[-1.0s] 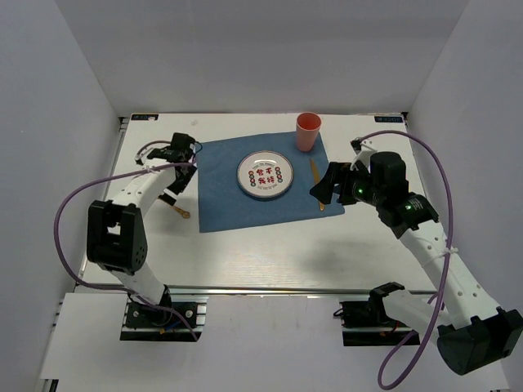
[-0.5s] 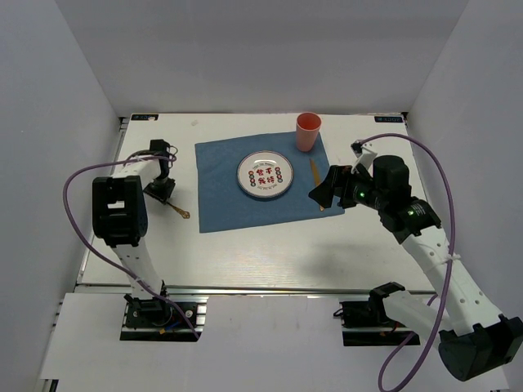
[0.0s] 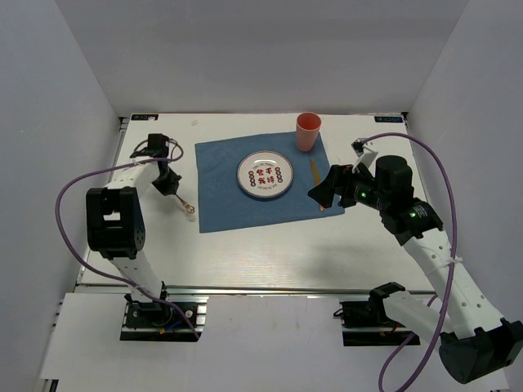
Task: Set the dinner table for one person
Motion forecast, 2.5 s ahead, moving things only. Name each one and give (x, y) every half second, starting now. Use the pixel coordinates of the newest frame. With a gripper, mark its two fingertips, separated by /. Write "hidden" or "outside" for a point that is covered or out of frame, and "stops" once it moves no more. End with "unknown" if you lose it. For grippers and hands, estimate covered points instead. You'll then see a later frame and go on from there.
gold fork: (175, 194) (213, 180) (218, 192) stops
robot's left gripper: (174, 192)/(174, 192) (216, 180)/(216, 180) (219, 192)/(219, 192) (217, 193)/(217, 193) (211, 196)/(221, 195) (174, 173)/(202, 165)
robot's right gripper: (309, 191)/(329, 188) (312, 190)/(334, 185) (315, 189)/(337, 184) (315, 189)/(337, 184) (315, 190)/(336, 184) (331, 185)/(357, 183)

